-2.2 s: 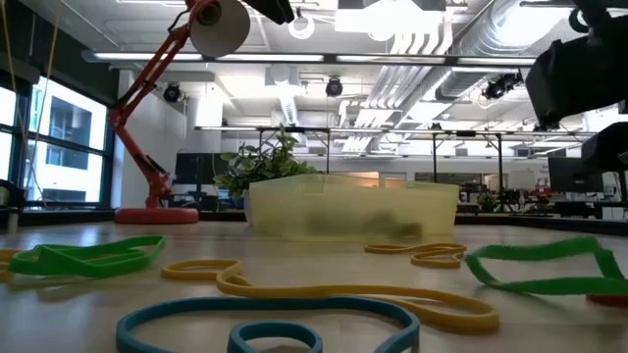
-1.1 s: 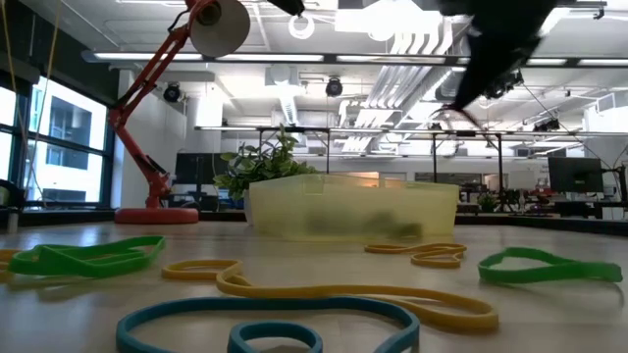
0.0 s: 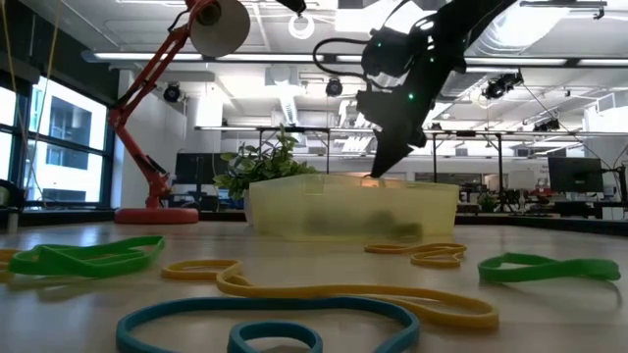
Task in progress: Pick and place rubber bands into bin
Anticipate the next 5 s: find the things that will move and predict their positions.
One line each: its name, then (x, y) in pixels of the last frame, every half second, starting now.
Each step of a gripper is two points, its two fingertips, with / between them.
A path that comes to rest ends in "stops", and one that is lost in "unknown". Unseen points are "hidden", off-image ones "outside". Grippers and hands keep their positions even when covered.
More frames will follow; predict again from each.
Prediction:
green rubber band: (98, 255) (98, 255) (98, 255) (98, 255) (98, 255) (98, 255) (105, 250) (122, 239) (196, 222) (221, 238) (222, 246)
green rubber band: (78, 262) (78, 262) (78, 262) (78, 262) (78, 262) (78, 262) (86, 258) (106, 250) (197, 246) (213, 253) (213, 253)
robot's left gripper: (307, 3)/(303, 2) (297, 8)/(288, 4) (198, 5)/outside (182, 92)/(141, 75) (186, 151)/(153, 145) (179, 221)/(141, 223) (179, 236)/(153, 238) (180, 218)/(179, 218) (250, 179)/(244, 179) (278, 179)/(277, 179) (264, 200)/(247, 200)
robot's right gripper: (376, 176)/(376, 176) (372, 172)/(376, 174) (393, 88)/(391, 98) (498, 3)/(487, 21) (568, 22)/(554, 41) (567, 37)/(554, 54) (561, 33)/(549, 51) (554, 36)/(544, 53) (546, 39)/(538, 55) (544, 40)/(537, 56) (533, 47)/(527, 61)

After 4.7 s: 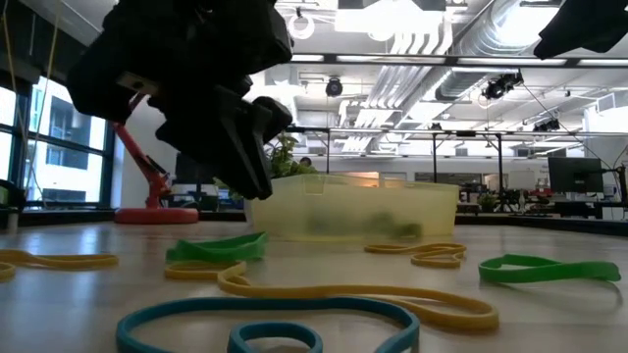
green rubber band: (222, 246) (222, 246) (222, 246) (227, 246) (233, 245) (255, 240) (329, 162) (367, 136) (378, 167) (389, 194) hidden
robot's left gripper: (268, 183)/(259, 182) (263, 211)/(247, 212) (273, 206)/(260, 207) (277, 231)/(263, 234) (270, 235)/(262, 237) (280, 226)/(280, 226) (356, 135)/(356, 135) (380, 109)/(380, 109) (378, 142)/(378, 142) (390, 177)/(390, 177) (407, 162)/(409, 163)
robot's right gripper: (543, 41)/(535, 56) (531, 46)/(525, 60) (530, 45)/(525, 60) (531, 46)/(525, 60) (530, 47)/(525, 61) (527, 47)/(522, 60) (527, 45)/(522, 59) (527, 45)/(521, 59) (517, 46)/(514, 58) (508, 53)/(507, 64) (506, 55)/(505, 66)

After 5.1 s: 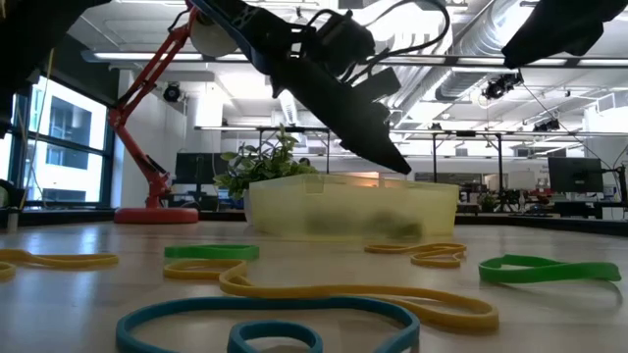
green rubber band: (212, 252) (212, 252) (212, 252) (212, 252) (214, 252) (213, 252) (214, 252) (233, 223) (330, 112) (354, 135) (382, 178)
robot's left gripper: (405, 163)/(409, 165) (370, 109)/(361, 106) (265, 145)/(246, 142) (235, 237)/(217, 239) (251, 217)/(234, 218) (253, 236)/(235, 240) (249, 247)/(245, 247) (260, 205)/(260, 205) (358, 67)/(358, 67) (366, 112)/(366, 112) (391, 161)/(391, 161)
robot's right gripper: (507, 55)/(505, 66) (506, 56)/(505, 66) (512, 76)/(508, 85) (512, 76)/(508, 87) (513, 74)/(508, 86) (509, 72)/(506, 84) (508, 70)/(505, 82) (505, 70)/(502, 81) (503, 69)/(501, 81) (495, 66)/(495, 78) (485, 71)/(487, 82)

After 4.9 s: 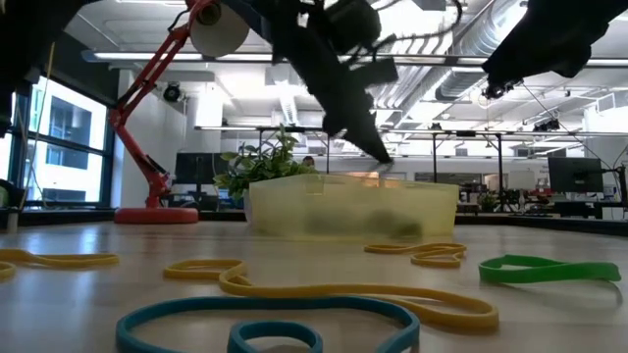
green rubber band: (377, 178) (402, 178) hidden hidden hidden hidden hidden hidden hidden hidden hidden
robot's left gripper: (387, 154)/(387, 154) (400, 156)/(400, 156) (404, 154)/(405, 155) (340, 102)/(320, 97) (226, 106)/(193, 97) (71, 187)/(20, 180) outside (38, 198)/outside (19, 229)/outside (22, 230)/outside (11, 230)/outside
robot's right gripper: (487, 70)/(489, 81) (484, 70)/(486, 81) (482, 63)/(484, 76) (490, 68)/(490, 81) (500, 71)/(495, 83) (517, 69)/(508, 82) (516, 65)/(507, 78) (511, 65)/(503, 77) stops

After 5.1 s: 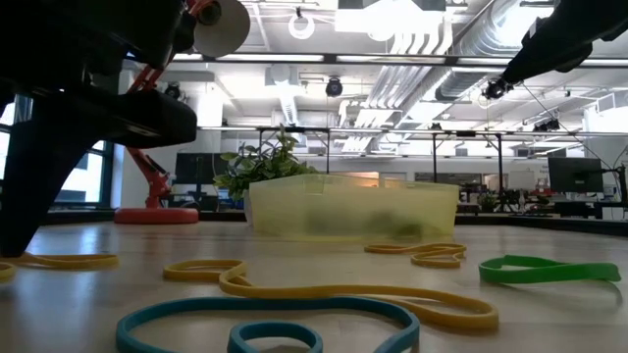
green rubber band: hidden hidden hidden (134, 134) (328, 112) (362, 141) (396, 171) hidden hidden hidden hidden
robot's left gripper: (17, 230)/outside (11, 248)/outside outside (200, 58)/(200, 58) (359, 90)/(359, 90) (386, 100)/(386, 100) (408, 152)/(408, 152) (406, 158)/(409, 159) (371, 100)/(360, 98) (311, 33)/(290, 29) (295, 34)/(274, 28)
robot's right gripper: (513, 69)/(505, 80) (513, 69)/(505, 80) (515, 73)/(507, 83) (510, 73)/(503, 82) (506, 71)/(501, 81) (501, 69)/(498, 79) (499, 70)/(497, 81) (500, 92)/(498, 102) (538, 84)/(524, 106) (553, 191)/(533, 211) (545, 249)/(522, 253)

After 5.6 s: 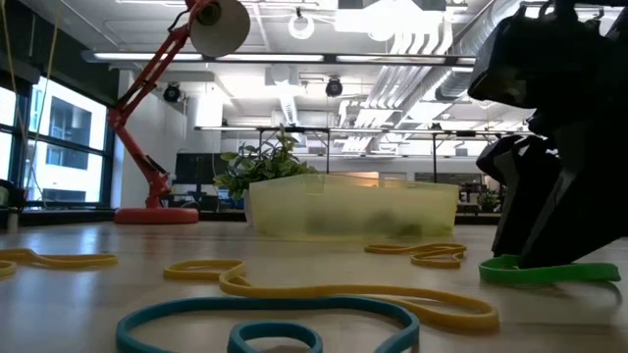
green rubber band: (548, 269) (524, 219) (501, 169) (477, 148) (454, 169) (430, 190) (416, 203) hidden hidden hidden hidden
robot's left gripper: outside outside outside (198, 17)/(185, 14) (164, 36)/(146, 32) (147, 24)/(129, 20) (147, 24)/(129, 20) (93, 51)/(53, 38) (52, 128)/(5, 119) (40, 190)/outside (64, 227)/(19, 228)
robot's right gripper: (532, 291)/(506, 282) (542, 304)/(540, 303) (512, 201)/(512, 201) (433, 115)/(433, 115) (406, 150)/(406, 150) (407, 181)/(407, 181) (409, 194)/(411, 193) (401, 134)/(402, 139) (444, 74)/(438, 87) (507, 60)/(496, 76) (526, 60)/(516, 78)

